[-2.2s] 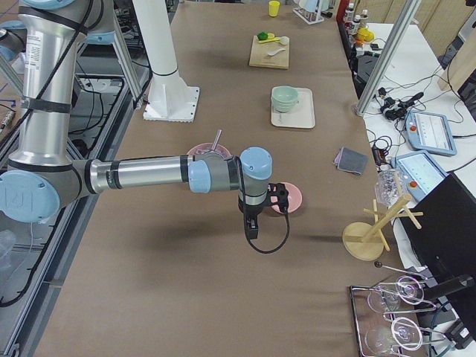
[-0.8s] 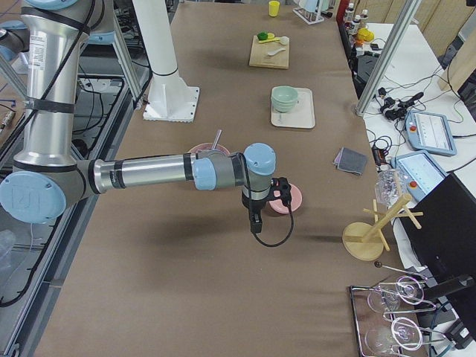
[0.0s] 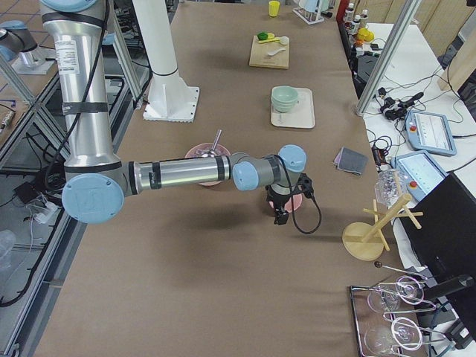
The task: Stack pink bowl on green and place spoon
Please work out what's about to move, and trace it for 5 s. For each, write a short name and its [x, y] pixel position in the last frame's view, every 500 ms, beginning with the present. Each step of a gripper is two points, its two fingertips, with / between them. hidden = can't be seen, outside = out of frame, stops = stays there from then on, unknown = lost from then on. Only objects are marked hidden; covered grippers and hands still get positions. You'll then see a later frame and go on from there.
small pink bowl: [286, 198] [286, 198] [287, 189] [289, 179] [291, 163] [295, 109] [290, 100] [286, 92] stops
left gripper: [280, 225]/[282, 219] [288, 221]/[290, 213] [289, 209]/[292, 202] [290, 196]/[292, 191] [291, 178]/[293, 174] [291, 121]/[293, 117] [285, 110]/[288, 107] [279, 100]/[282, 97] stops
right gripper: outside outside outside outside outside outside outside [264, 15]/[266, 13] [268, 24]/[270, 22] [273, 36]/[275, 34] [277, 47]/[280, 45]

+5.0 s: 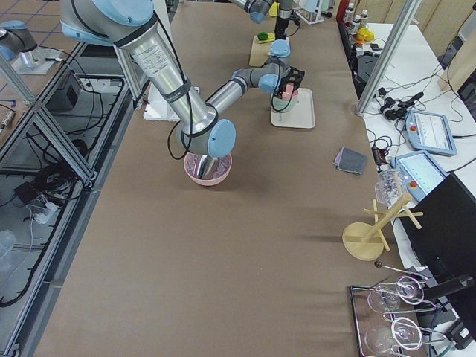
white spoon: [275, 52] [275, 52] hidden hidden [289, 71] [288, 82] [288, 89] stops
left gripper: [277, 100]/[282, 95] [275, 102]/[281, 97] [275, 107]/[281, 101] [277, 121]/[282, 115] [282, 158]/[285, 152] [281, 175]/[284, 168] [281, 195]/[283, 189] [283, 226]/[284, 219] [285, 257]/[285, 250] [286, 273]/[285, 266] [284, 268]/[285, 262]
right gripper: [277, 47]/[280, 45] [277, 51]/[279, 48] [279, 51]/[280, 49] [283, 54]/[285, 52] [289, 70]/[291, 67] [290, 72]/[288, 69] [287, 62]/[284, 59] [281, 39]/[280, 37] [275, 17]/[276, 15] [271, 4]/[273, 2] outside

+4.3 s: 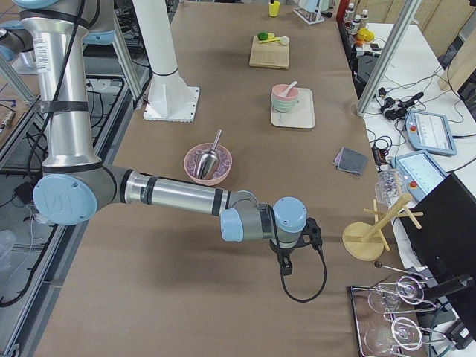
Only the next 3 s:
left gripper: [286, 275]/[286, 268] [285, 270]/[285, 263] [283, 265]/[285, 259] [281, 260]/[284, 255] [278, 260]/[281, 255] stops

